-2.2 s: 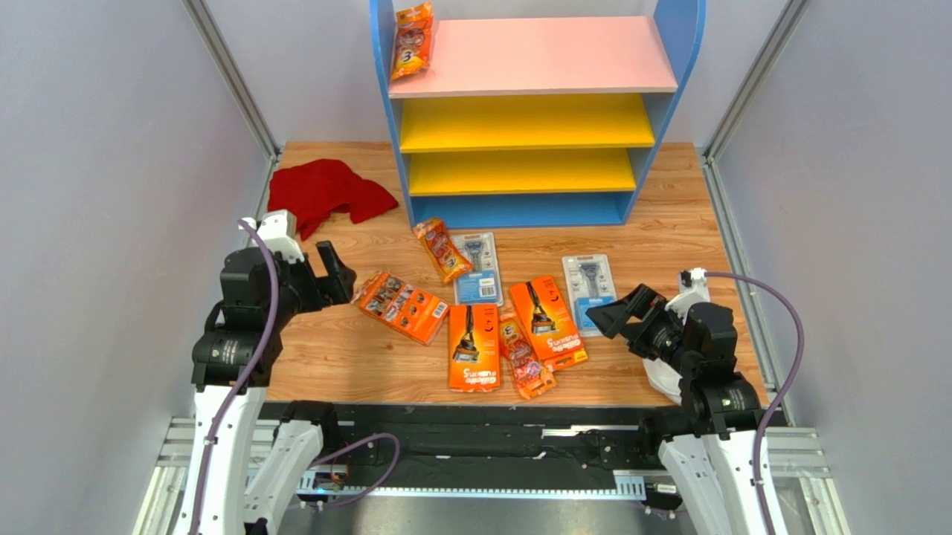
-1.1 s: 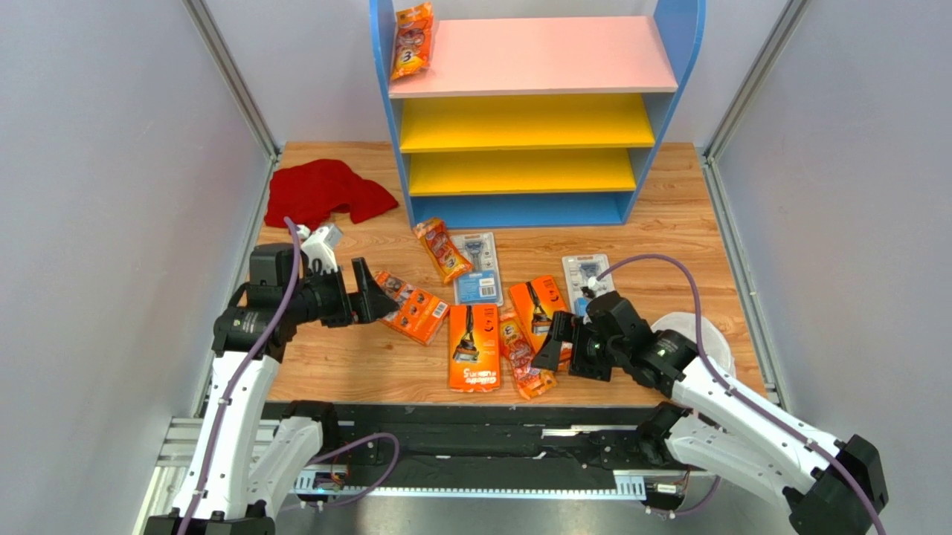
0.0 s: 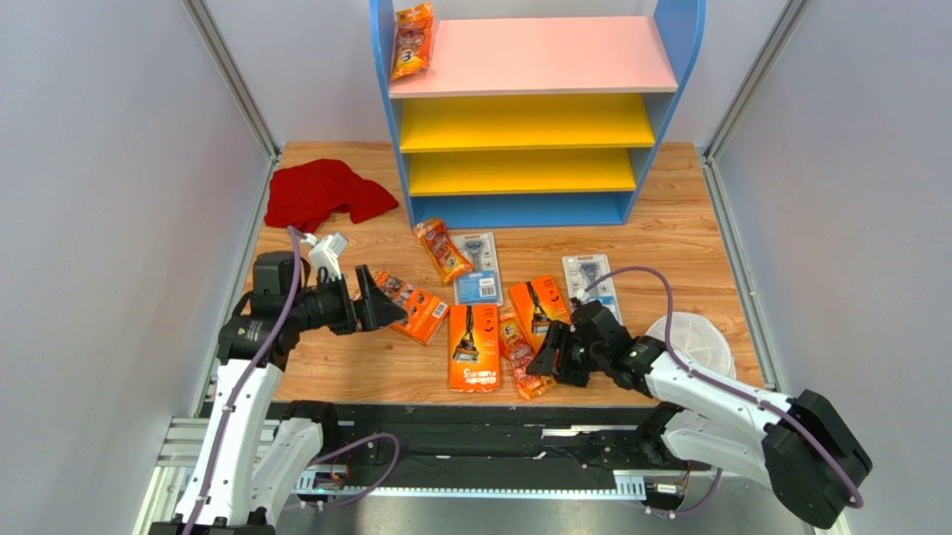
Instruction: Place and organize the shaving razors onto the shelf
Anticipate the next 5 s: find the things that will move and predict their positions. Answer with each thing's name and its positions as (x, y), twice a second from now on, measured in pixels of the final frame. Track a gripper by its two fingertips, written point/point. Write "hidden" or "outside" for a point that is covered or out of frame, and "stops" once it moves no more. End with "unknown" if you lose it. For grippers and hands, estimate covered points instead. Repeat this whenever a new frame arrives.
orange razor pouch: (524, 357) (525, 352) (531, 344) (521, 339) (490, 340) (483, 341) (487, 351) (499, 358) (502, 351) (480, 360) (465, 364)
robot's left gripper: (377, 317)/(405, 313) (379, 320)/(407, 315) (386, 322)/(410, 317) (422, 333)/(442, 328) (464, 350)/(479, 341) (482, 340)/(491, 329) (471, 333)/(474, 329) (476, 329)/(477, 328) (461, 356)/(468, 341) (480, 355)/(480, 331) (477, 329)/(468, 316)
robot's right gripper: (527, 370)/(547, 377) (530, 368)/(531, 368) (542, 359)/(543, 359) (520, 360)/(520, 360) (499, 356)/(499, 356) (490, 362)/(490, 362) (502, 374)/(502, 374) (496, 381)/(496, 381) (505, 367)/(505, 367) (483, 377)/(483, 377) (482, 392)/(482, 392)

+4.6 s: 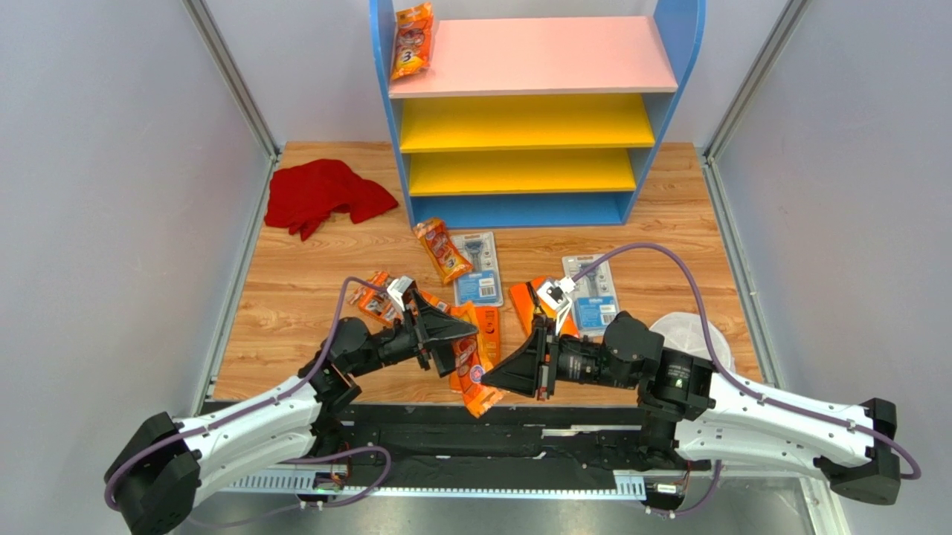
orange razor pouch: (472, 360) (463, 365) (461, 367) (462, 362) (463, 358) (467, 355) (476, 345) (488, 333) (491, 288) (478, 194) (466, 114)
robot's left gripper: (480, 351)/(477, 327) (474, 326)/(470, 320) (470, 323)/(469, 322) (474, 318)/(473, 317) (470, 314)/(470, 313) (469, 313)/(468, 311) (464, 321)/(467, 309) (411, 305)/(438, 295) (360, 334)/(398, 323) (359, 341)/(397, 331) (359, 346)/(395, 336)
robot's right gripper: (482, 379)/(482, 379) (483, 393)/(483, 393) (491, 393)/(502, 374) (463, 411)/(475, 393) (474, 381)/(480, 371) (466, 383)/(466, 382) (478, 374)/(479, 374) (488, 365)/(489, 364) (490, 347)/(492, 346) (467, 234)/(469, 234) (446, 106)/(448, 106)

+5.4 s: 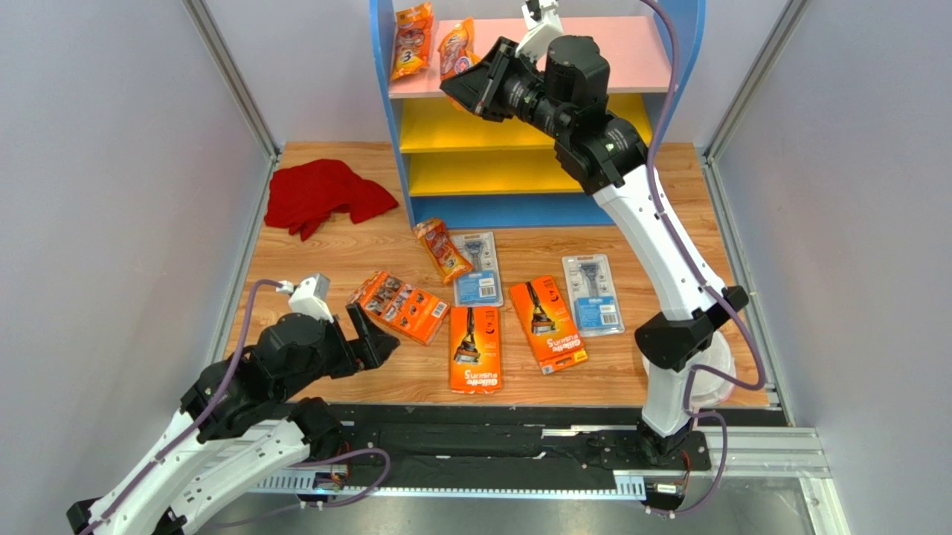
robot's left gripper: (361, 348)/(397, 339) (365, 350)/(401, 342) (374, 347)/(408, 341) (375, 348)/(409, 343) (377, 351)/(411, 346) (379, 355)/(413, 350) (381, 355)/(414, 351) (388, 359)/(420, 355) (397, 356)/(427, 352) stops
robot's right gripper: (447, 84)/(449, 84) (448, 55)/(450, 56) (443, 57)/(453, 67) (436, 64)/(453, 81) (427, 84)/(446, 103) (438, 98)/(459, 117) (451, 108)/(462, 116) (456, 105)/(457, 106) (452, 93)/(453, 94) (487, 188)/(488, 189) (521, 273)/(548, 285)

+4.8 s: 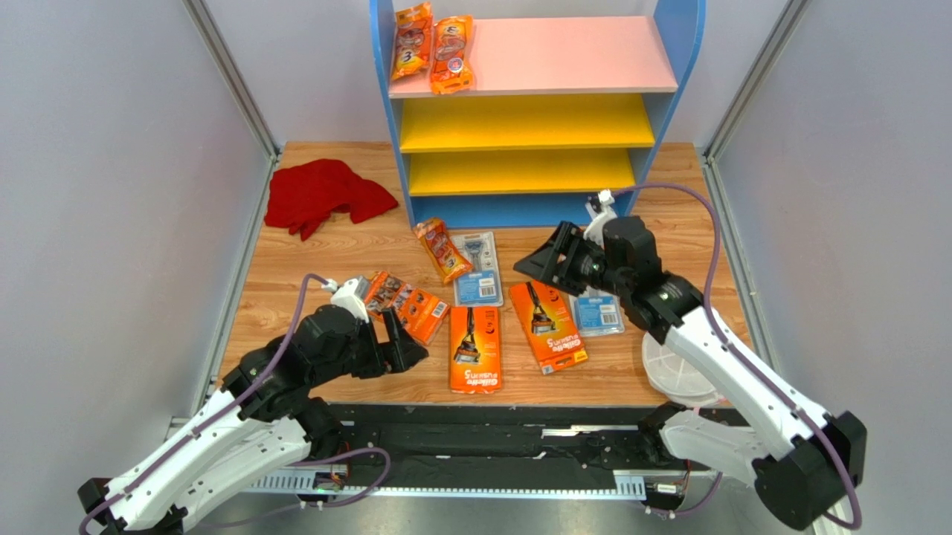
orange razor pouch: (442, 251) (442, 251) (442, 251) (442, 251) (443, 251) (443, 248) (435, 253) (424, 258) (425, 275) (439, 298) (452, 309)
robot's left gripper: (392, 357)/(426, 351) (411, 343)/(444, 335) (431, 304)/(452, 286) (442, 274)/(458, 258) (438, 280)/(455, 263) (447, 277)/(456, 268) (450, 273)/(450, 273) (438, 270)/(438, 270) (443, 303)/(443, 303) (453, 337)/(453, 337) (463, 351)/(463, 351)
robot's right gripper: (516, 265)/(534, 274) (528, 288)/(556, 300) (542, 303)/(569, 315) (551, 315)/(578, 328) (551, 319)/(578, 333) (551, 319)/(578, 333) (549, 322)/(576, 337) (538, 323)/(561, 337) (484, 339)/(507, 348) (459, 336)/(478, 342) (457, 337)/(470, 343)

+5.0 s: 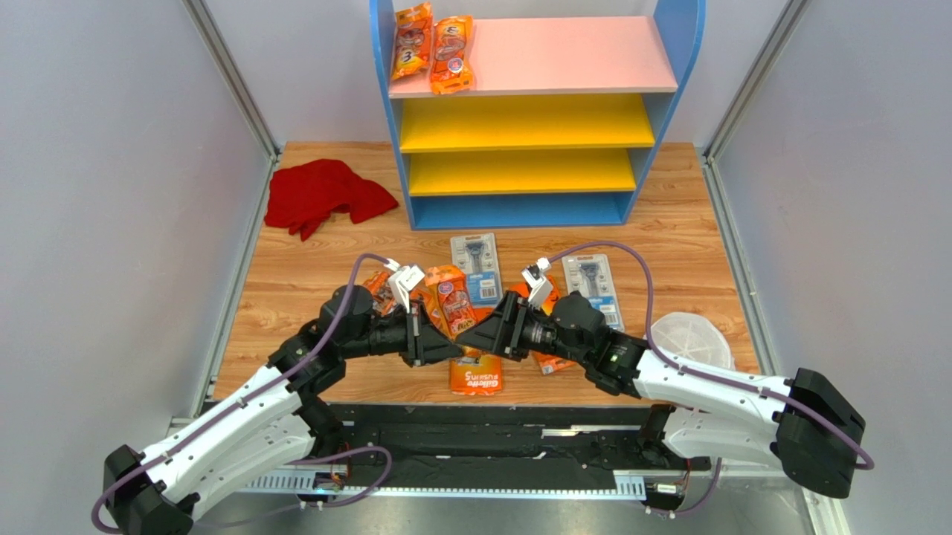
orange razor pouch: (452, 309) (451, 312) (459, 312) (477, 316) (478, 282) (465, 198) (464, 104) (485, 53) (492, 46) (494, 50) (492, 59)
robot's left gripper: (463, 351)/(463, 351) (462, 358)/(462, 358) (454, 358)/(462, 364) (425, 351)/(449, 365) (417, 357)/(446, 366) stops
robot's right gripper: (457, 337)/(470, 343) (462, 337)/(463, 337) (466, 338)/(468, 339) (483, 338)/(485, 339) (487, 318)/(489, 319) (474, 224)/(477, 225) (471, 126)/(473, 127) (491, 74)/(493, 76) (497, 69)/(499, 71) (499, 61)/(505, 70) (502, 60)/(509, 71)

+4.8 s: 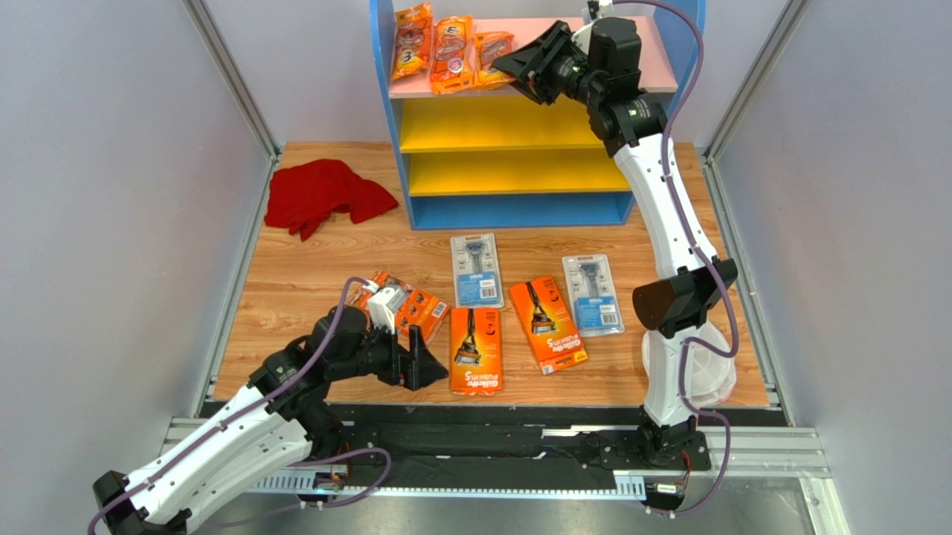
orange Gillette razor box: (474, 349) (474, 349) (474, 349) (474, 349) (474, 349) (474, 349) (474, 349) (474, 349) (470, 349) (458, 358) (461, 381)
robot's left gripper: (419, 363)/(447, 372) (419, 365)/(447, 374) (419, 366)/(447, 374) (419, 365)/(446, 374) (419, 366)/(446, 374) (418, 368)/(448, 372) (421, 372)/(453, 372) (423, 371)/(456, 369) (437, 370)/(472, 364) (437, 381)/(468, 370) (433, 396)/(462, 386)
robot's right gripper: (500, 61)/(507, 71) (500, 60)/(508, 73) (501, 47)/(516, 73) (509, 47)/(529, 75) (530, 77)/(555, 104) (543, 253)/(572, 269) (522, 343)/(553, 355) (508, 349)/(538, 361) (472, 352)/(500, 364) (458, 349)/(481, 360) (454, 403)/(483, 410)

